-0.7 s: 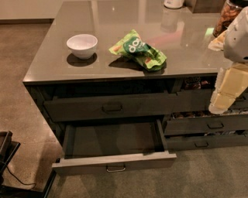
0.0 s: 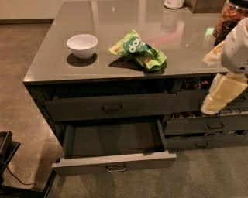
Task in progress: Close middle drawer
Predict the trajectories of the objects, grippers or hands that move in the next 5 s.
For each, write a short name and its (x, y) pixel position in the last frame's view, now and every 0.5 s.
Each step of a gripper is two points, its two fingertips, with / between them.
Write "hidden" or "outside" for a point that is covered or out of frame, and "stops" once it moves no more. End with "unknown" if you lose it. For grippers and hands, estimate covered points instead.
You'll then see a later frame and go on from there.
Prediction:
robot gripper: (204, 61)/(205, 111) (181, 101)/(180, 119) (159, 135)/(159, 140) (153, 150)/(152, 155) (150, 159)/(149, 163) (149, 159)/(148, 163) (146, 165)/(146, 168) (143, 167)/(143, 170) (139, 168)/(138, 171) (135, 166)/(135, 169) (135, 161)/(135, 164)

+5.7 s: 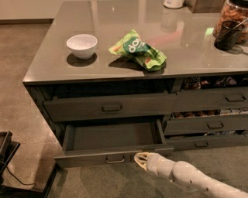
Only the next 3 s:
dark gray drawer with metal handle: (114, 144) (113, 140) (113, 137) (113, 134) (112, 131) stops
robot gripper: (136, 155)/(135, 158) (134, 149)/(133, 151) (133, 142)/(132, 145) (130, 137)/(129, 139) (127, 133)/(127, 135) (128, 136)/(128, 139) (129, 139)/(129, 142)

